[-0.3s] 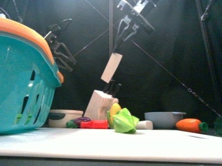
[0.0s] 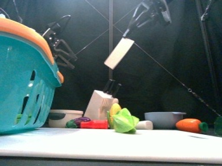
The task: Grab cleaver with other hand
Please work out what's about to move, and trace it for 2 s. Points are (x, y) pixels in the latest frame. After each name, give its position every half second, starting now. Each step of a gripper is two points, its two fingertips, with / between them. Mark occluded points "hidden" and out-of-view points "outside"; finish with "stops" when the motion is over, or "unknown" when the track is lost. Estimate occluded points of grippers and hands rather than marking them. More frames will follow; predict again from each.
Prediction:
cleaver with black handle: (121, 50) (126, 49) (130, 48) (129, 49) (129, 51)
left gripper: (76, 58)/(74, 68) (88, 55)/(87, 65) (100, 53)/(101, 63) (114, 54)/(112, 63) (117, 59)/(115, 62)
right gripper: (127, 30)/(130, 32) (136, 28)/(138, 30) (143, 27)/(145, 29) (142, 27)/(144, 30) (142, 28)/(144, 31)

